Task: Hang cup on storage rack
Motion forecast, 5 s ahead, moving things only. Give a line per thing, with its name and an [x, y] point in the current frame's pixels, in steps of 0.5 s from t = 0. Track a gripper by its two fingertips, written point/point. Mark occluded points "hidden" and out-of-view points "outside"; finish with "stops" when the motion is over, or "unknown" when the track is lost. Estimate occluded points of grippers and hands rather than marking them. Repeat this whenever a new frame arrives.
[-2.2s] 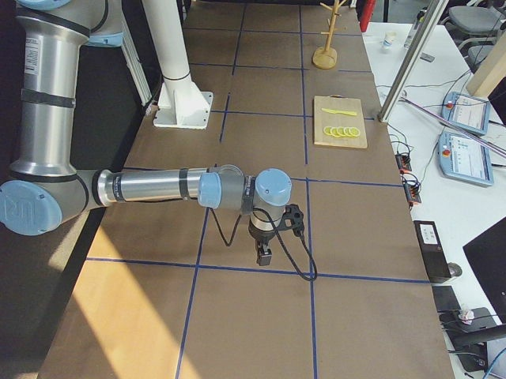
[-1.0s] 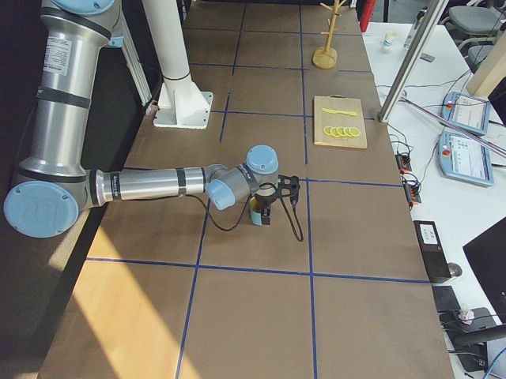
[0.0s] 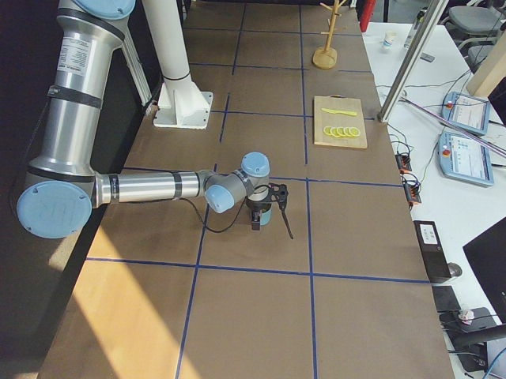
teal cup: [260, 212] [262, 201] [264, 189] [268, 157] [271, 125] [273, 101] [272, 102] stops
robot's right gripper: [258, 209]/[257, 228] [259, 211]/[258, 216] [263, 196]/[263, 197] [278, 151]/[278, 152] [275, 116]/[275, 116] [269, 105]/[269, 106] [270, 103]/[266, 109] [279, 88]/[273, 100] [301, 106]/[299, 120] [310, 159]/[314, 177] [285, 219]/[292, 244]

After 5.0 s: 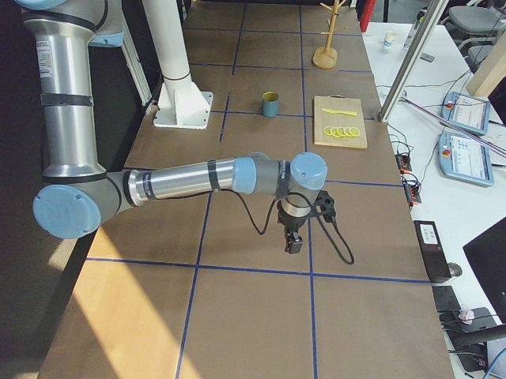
teal cup: [270, 104] [270, 104] [270, 104] [270, 104] [270, 104] [270, 104] [270, 104] [270, 104] [277, 95] [291, 75] [315, 50]
robot's left gripper: outside/[282, 2] [293, 3]/[286, 9] [295, 29]/[284, 32] [291, 57]/[277, 60] [275, 86]/[260, 89] [268, 96]/[253, 100] [269, 102]/[254, 107] [264, 106]/[259, 108] [264, 101]/[261, 102] [276, 82]/[275, 81] [307, 49]/[309, 46]
robot's right gripper: [281, 223]/[289, 248] [254, 247]/[256, 276] stops

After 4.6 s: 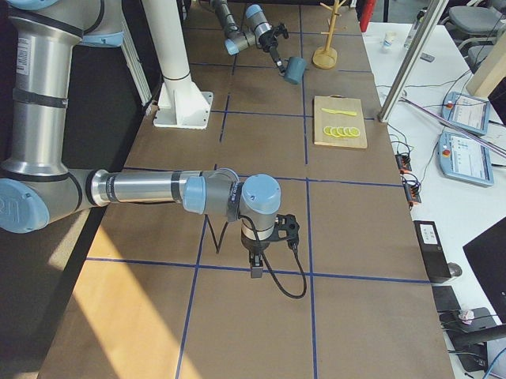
teal cup: [295, 70] [321, 44] [345, 18] [345, 16] [344, 15] [340, 17] stops
robot's left gripper: [284, 74]/[283, 73] [316, 40]/[318, 37] [339, 17]/[341, 13] [342, 13]/[344, 9] [338, 12]/[340, 9] [334, 14]/[336, 10] [331, 16]/[333, 12] [328, 19]/[332, 10] [323, 20]/[331, 4] [309, 12]/outside [299, 14]/outside

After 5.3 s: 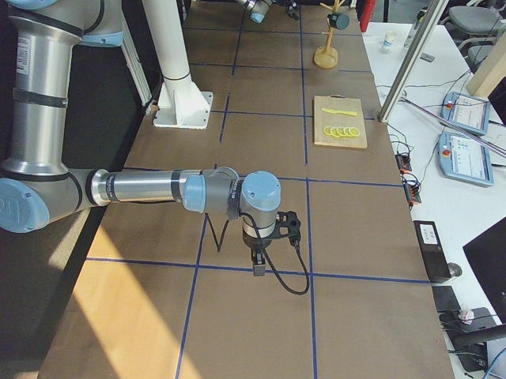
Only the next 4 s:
robot's left gripper: [297, 22]/[297, 14] [298, 21]/[293, 25] [306, 1]/[299, 12] outside outside/[276, 2] stops

